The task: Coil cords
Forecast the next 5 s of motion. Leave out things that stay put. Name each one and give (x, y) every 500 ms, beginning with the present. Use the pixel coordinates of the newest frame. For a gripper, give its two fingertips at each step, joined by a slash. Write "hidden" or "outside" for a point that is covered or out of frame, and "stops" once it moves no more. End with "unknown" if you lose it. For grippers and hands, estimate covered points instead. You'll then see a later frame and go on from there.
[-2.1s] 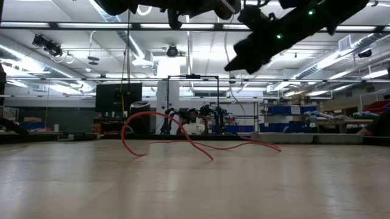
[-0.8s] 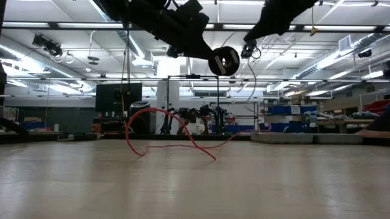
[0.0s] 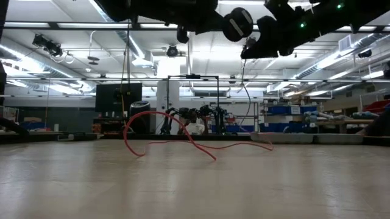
red cord: (207, 130) (206, 131) (208, 130) (206, 123) (208, 122) (209, 125) (210, 126) (211, 126) (210, 124) (207, 118) (202, 115)
black spool with tape strips: (238, 25) (236, 40) (239, 33) (222, 9) (228, 6) (243, 15) (247, 18) (247, 19) (242, 14) (231, 3) hidden
robot's left gripper: (228, 23)/(228, 23) (229, 36)/(229, 36) (231, 27)/(231, 27) (212, 6)/(212, 6) (216, 1)/(216, 1) (229, 10)/(229, 10) (240, 12)/(240, 12) (236, 14)/(236, 13) (226, 13)/(228, 7) (228, 30)/(230, 24) (228, 35)/(231, 30)
robot's right gripper: (242, 57)/(242, 57) (227, 53)/(228, 53) (244, 30)/(245, 31) outside outside outside/(236, 5) (239, 12)/(238, 13) (238, 14)/(238, 14) (239, 0)/(239, 0) outside outside

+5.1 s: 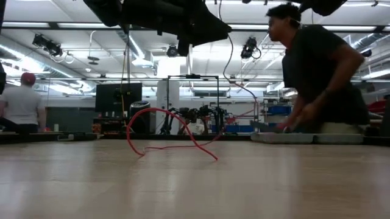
red cord: (201, 114) (200, 113) (200, 113) (199, 114) (197, 116) (193, 119) (202, 126) (210, 128) (210, 125) (210, 122) (209, 122)
black spool with tape strips: hidden hidden hidden hidden (226, 2) (235, 17) (234, 33) (230, 32) (229, 20) (228, 8) (230, 6)
robot's left gripper: (228, 36)/(231, 30) (227, 42)/(227, 42) (229, 36)/(231, 32) (228, 36)/(230, 33) (220, 48)/(220, 48) (207, 46)/(207, 46) (207, 29)/(207, 29) (217, 34)/(217, 34) (241, 70)/(245, 63) (244, 57)/(249, 49) (247, 51)/(247, 50)
robot's right gripper: outside outside outside outside outside (228, 6)/(228, 6) (223, 28)/(223, 28) (224, 11)/(224, 11) outside outside outside

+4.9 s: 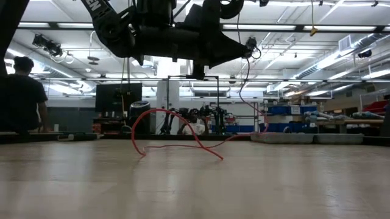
red cord: (210, 120) (207, 125) (202, 124) (200, 122) (199, 121) (197, 119) (196, 117) (194, 115) (192, 113) stops
black spool with tape strips: (228, 3) (236, 14) (245, 26) (239, 50) (222, 52) (215, 40) (215, 30) (214, 20) (214, 12) (215, 7) (215, 4)
robot's left gripper: (246, 52)/(248, 49) (242, 71)/(242, 71) (220, 63)/(220, 63) (216, 42)/(216, 42) (217, 36)/(217, 36) (219, 30)/(219, 30) (220, 22)/(221, 22) (218, 35)/(219, 33) (218, 35)/(219, 32) (218, 36)/(218, 36) (217, 36)/(217, 36)
robot's right gripper: outside outside (241, 13)/(241, 13) (230, 41)/(230, 41) (215, 41)/(215, 41) (211, 31)/(211, 31) (210, 16)/(210, 16) (210, 10)/(210, 10) (215, 0)/(215, 0) outside outside

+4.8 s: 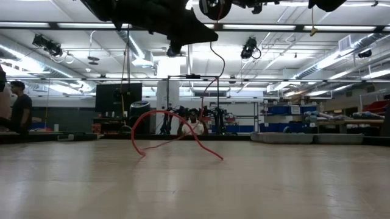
red cord: (191, 111) (194, 110) (196, 109) (195, 108) (196, 112) (197, 116) (199, 120) (206, 124) (216, 131) (215, 124) (211, 113)
black spool with tape strips: (215, 4) (215, 2) (215, 1) (213, 0) (223, 16) (232, 31) (241, 47) (239, 56) (240, 56) (240, 26) hidden
robot's left gripper: (217, 38)/(217, 38) (222, 38)/(222, 38) (227, 29)/(227, 29) (224, 28)/(224, 28) (219, 40)/(219, 40) (217, 57)/(217, 57) (217, 58)/(217, 58) (218, 55)/(219, 54) (222, 47)/(223, 44) (206, 7)/(206, 3) outside
robot's right gripper: outside outside outside outside outside (220, 0)/(220, 0) (231, 38)/(231, 38) (228, 51)/(228, 51) (227, 49)/(227, 49) (232, 13)/(232, 13) outside

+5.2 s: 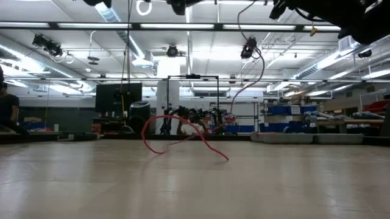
red cord: (210, 109) (210, 109) (207, 108) (208, 108) (210, 110) (210, 110) (211, 110) (208, 110) (199, 109) (190, 109) (188, 110)
black spool with tape strips: hidden hidden hidden hidden hidden hidden hidden hidden hidden (252, 3) (236, 20)
robot's left gripper: outside (236, 12)/(237, 10) (246, 8)/(248, 5) (247, 6)/(249, 2) (257, 24)/(259, 21) (256, 44)/(258, 41) (255, 40)/(257, 37) (258, 32)/(260, 28) (255, 41)/(255, 41) (221, 21)/(221, 21) (224, 2)/(224, 2)
robot's right gripper: outside outside outside outside outside outside outside outside outside outside (234, 3)/(234, 3)

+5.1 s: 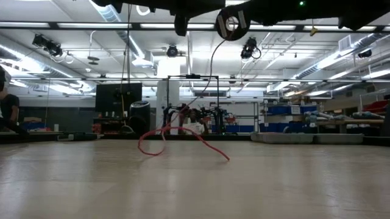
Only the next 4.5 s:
red cord: (188, 111) (188, 109) (187, 108) (186, 108) (187, 109) (190, 110) (192, 109) (192, 104) (199, 98) (214, 94)
black spool with tape strips: (233, 23) (218, 21) (214, 15) (216, 7) (219, 2) (222, 2) (226, 9) (231, 28) (234, 42) (231, 46)
robot's left gripper: (224, 3)/(224, 3) (225, 1)/(225, 1) (221, 12)/(221, 12) (224, 29)/(226, 27) (223, 40)/(225, 38) (221, 47)/(223, 45) (216, 38)/(216, 37) (205, 31)/(205, 31) outside outside
robot's right gripper: (230, 8)/(230, 8) (216, 8)/(216, 8) outside outside outside outside outside (225, 11)/(225, 11) (230, 30)/(230, 30) (229, 37)/(229, 37)

